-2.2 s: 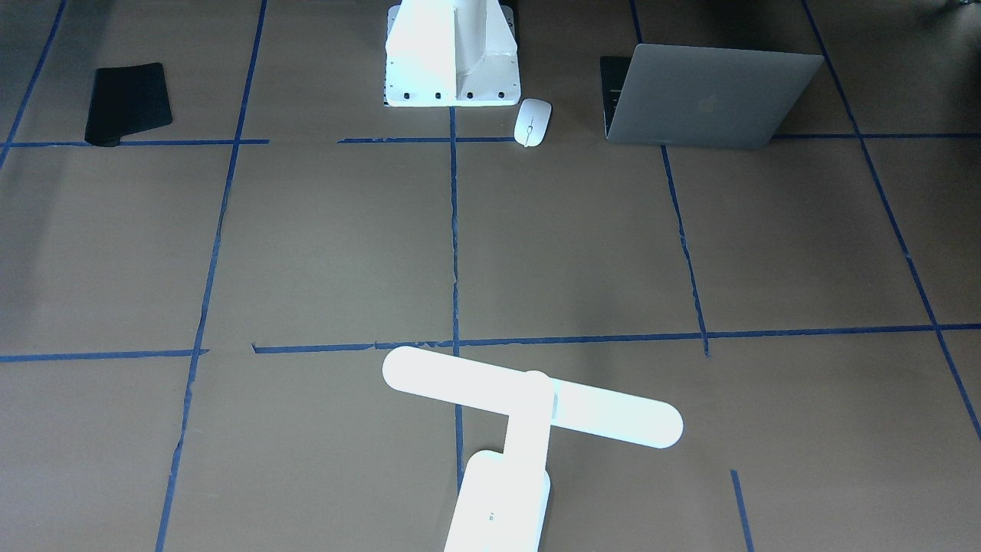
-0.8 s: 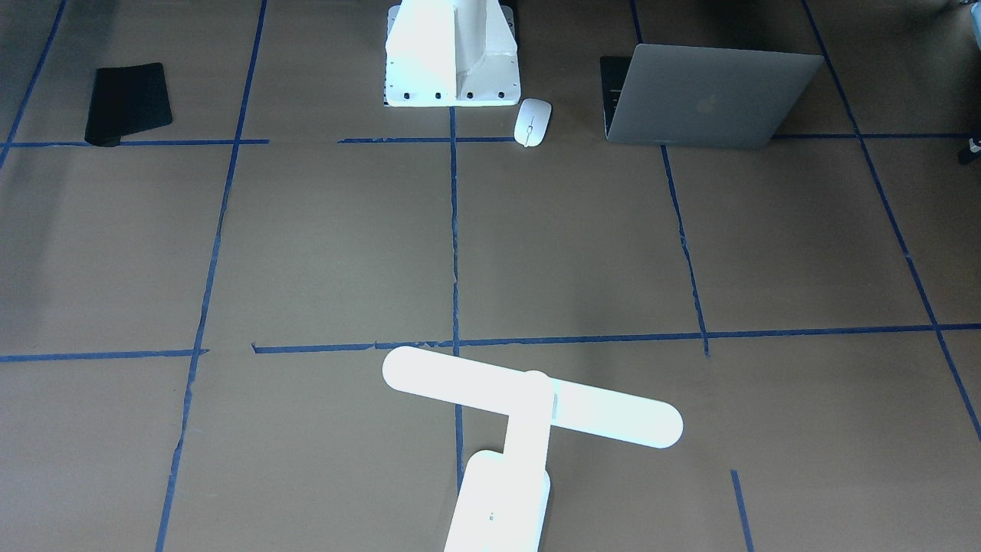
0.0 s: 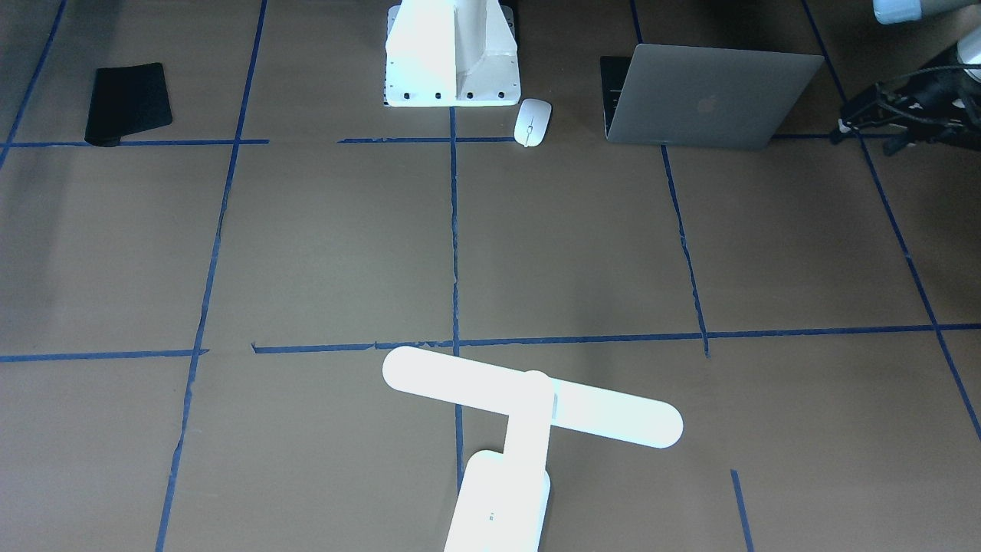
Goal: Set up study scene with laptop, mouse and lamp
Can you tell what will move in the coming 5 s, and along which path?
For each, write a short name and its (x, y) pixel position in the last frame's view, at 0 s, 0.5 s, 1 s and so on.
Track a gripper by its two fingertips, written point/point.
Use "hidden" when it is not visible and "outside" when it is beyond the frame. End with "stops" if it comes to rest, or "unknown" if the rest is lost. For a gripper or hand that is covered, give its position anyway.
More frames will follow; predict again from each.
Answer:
grey laptop: (705, 97) (705, 97) (705, 97) (705, 97) (705, 97) (705, 97) (705, 97) (705, 97) (719, 102) (723, 119) (696, 168)
robot's left gripper: (880, 150)/(831, 140) (834, 89)/(791, 96) (804, 51)/(771, 73) (764, 38)/(734, 68) (725, 30)/(702, 64) (713, 35)/(699, 72) (717, 46)/(710, 79) (718, 55)/(715, 80) (721, 73)/(721, 76) (738, 88)/(738, 91) (706, 133)/(705, 135)

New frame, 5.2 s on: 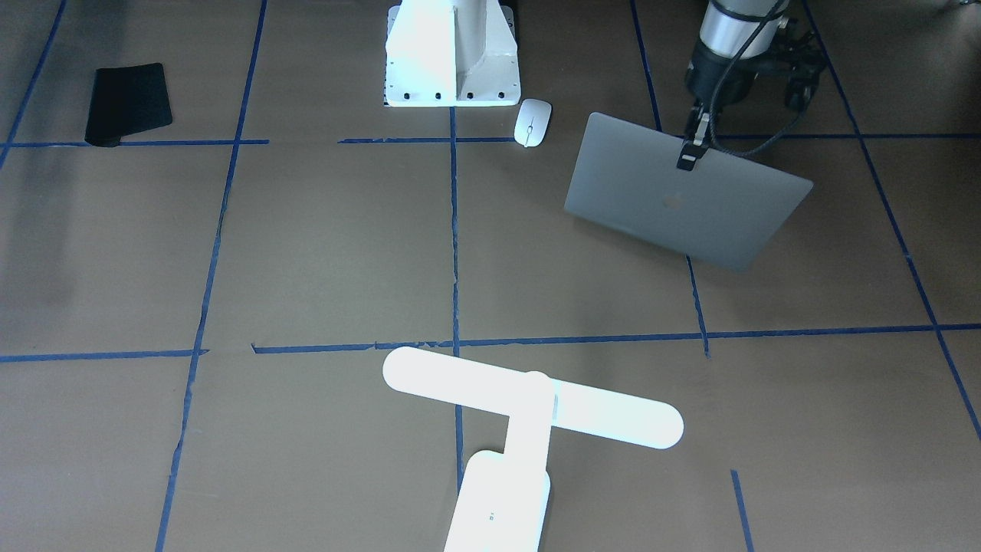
grey laptop: (684, 190) (620, 239) (562, 264) (508, 276) (453, 288) (453, 292) (455, 295) stops
robot's left gripper: (685, 163)/(684, 165) (609, 229)/(608, 232) (501, 259)/(500, 262) (458, 268)/(459, 271) (447, 292)/(447, 295) (454, 302)/(453, 305) (456, 286)/(451, 314) (461, 239)/(444, 294) (503, 180)/(475, 227) (551, 121)/(510, 149) (566, 104)/(519, 121)
robot's right gripper: outside outside outside outside outside outside outside outside outside (19, 202)/outside (80, 175)/(30, 177)

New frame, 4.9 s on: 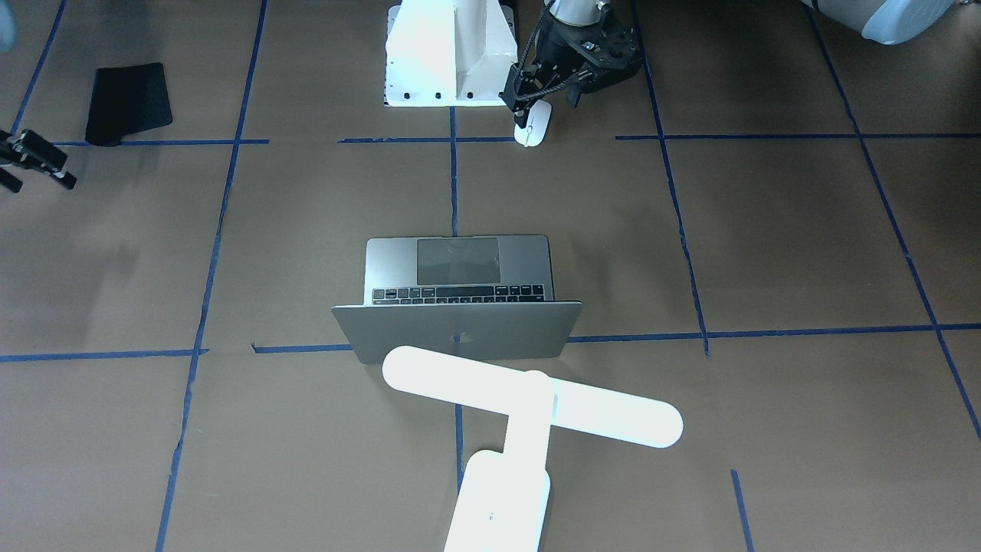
black mouse pad: (129, 101) (129, 101) (129, 101) (129, 101) (129, 101) (137, 100) (154, 107) (196, 133) (240, 199) (284, 269) (293, 291)
robot's left gripper: (567, 107)/(520, 125) (556, 98)/(508, 109) (563, 99)/(509, 99) (575, 98)/(522, 96) (575, 97)/(522, 95) (574, 93)/(520, 91) (574, 92)/(521, 90) (584, 94)/(532, 90) stops
robot's right gripper: (69, 183)/(19, 186) (93, 146)/(42, 150) (103, 127)/(53, 132) (123, 128)/(74, 130) (114, 127)/(71, 130) (110, 122)/(97, 124) (117, 121)/(117, 121) (163, 149)/(163, 149) (218, 207)/(218, 207) (249, 290)/(248, 290) (266, 333)/(265, 333)

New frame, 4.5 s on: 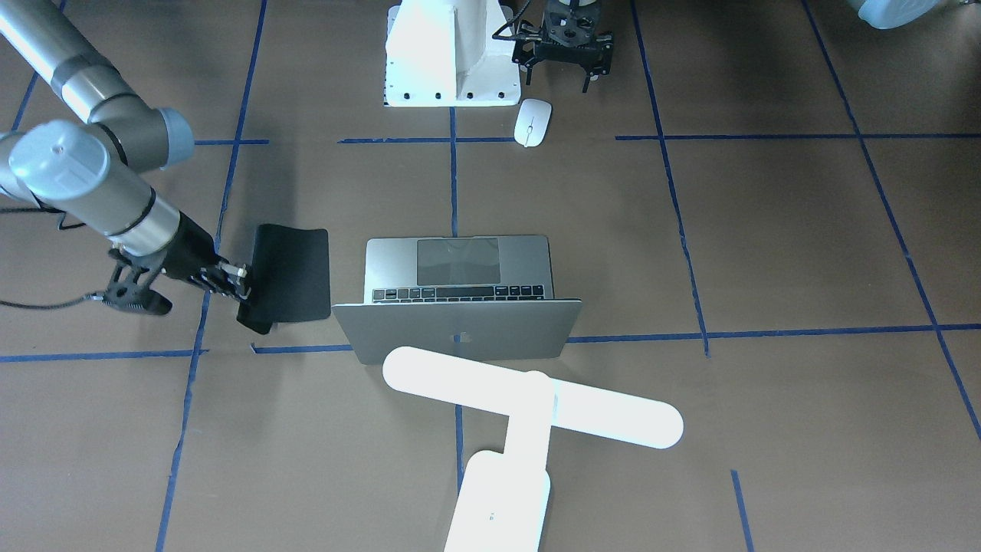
black mouse pad: (288, 276) (294, 292) (300, 308) stops
white computer mouse: (532, 121) (532, 121) (532, 121) (532, 121) (532, 121) (531, 121) (529, 123) (527, 124) (490, 141) (429, 169) (369, 202)
robot's left gripper: (580, 90)/(529, 83) (580, 92)/(530, 83) (574, 103)/(529, 91) (557, 115)/(513, 102) (558, 123)/(515, 110) (558, 124)/(515, 112) (555, 125)/(517, 114) (548, 124)/(520, 116) (518, 133)/(488, 123) (461, 158)/(427, 150) (388, 202)/(352, 198)
robot's right gripper: (251, 297)/(251, 297) (267, 334)/(266, 334) (269, 338)/(238, 333) (255, 327)/(210, 320) (254, 324)/(209, 318) (254, 324)/(209, 318) (253, 325)/(208, 318) (249, 324)/(204, 317) (219, 327)/(176, 319) (135, 332)/(95, 323) (86, 329)/(46, 322)

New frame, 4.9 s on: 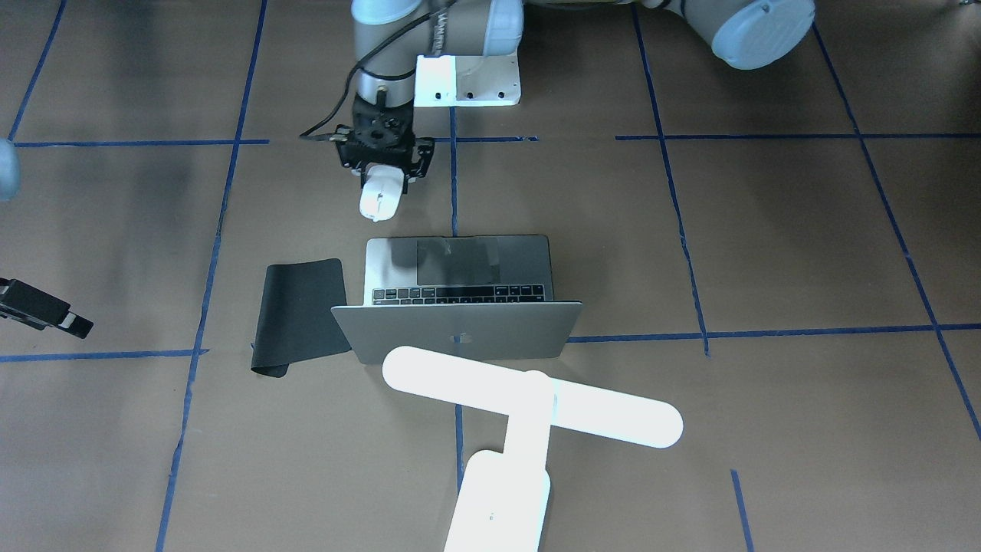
white computer mouse: (382, 190) (326, 244) (305, 273) (302, 289) (299, 304) stops
robot's left gripper: (405, 189)/(369, 184) (341, 246)/(304, 243) (319, 279)/(280, 276) (322, 299)/(284, 299) (320, 300)/(282, 301) (317, 297)/(277, 298) (318, 290)/(259, 290) (298, 273)/(236, 269) (355, 225)/(293, 216) (439, 217)/(380, 204) (573, 235)/(517, 217)
robot's right gripper: (91, 330)/(51, 322) (78, 328)/(39, 320) (77, 325)/(38, 317) (76, 320)/(37, 312) (81, 315)/(42, 308) (84, 314)/(45, 307) (83, 313)/(44, 306) (55, 315)/(18, 306) (31, 310)/outside (14, 292)/outside outside

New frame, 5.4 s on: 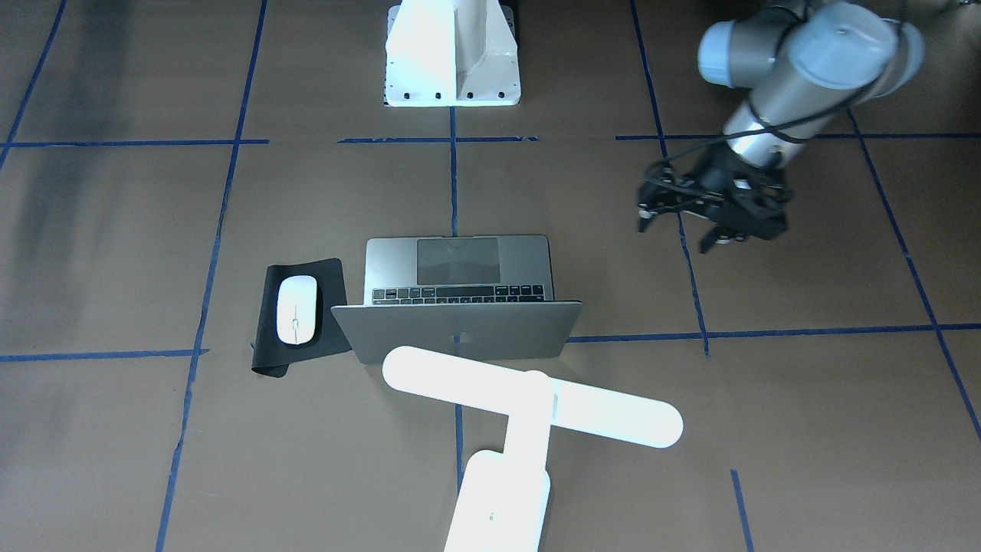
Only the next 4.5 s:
robot's left gripper: (696, 249)/(641, 229) (843, 256)/(783, 236) outside/(926, 220) outside outside outside outside outside/(979, 180) outside outside

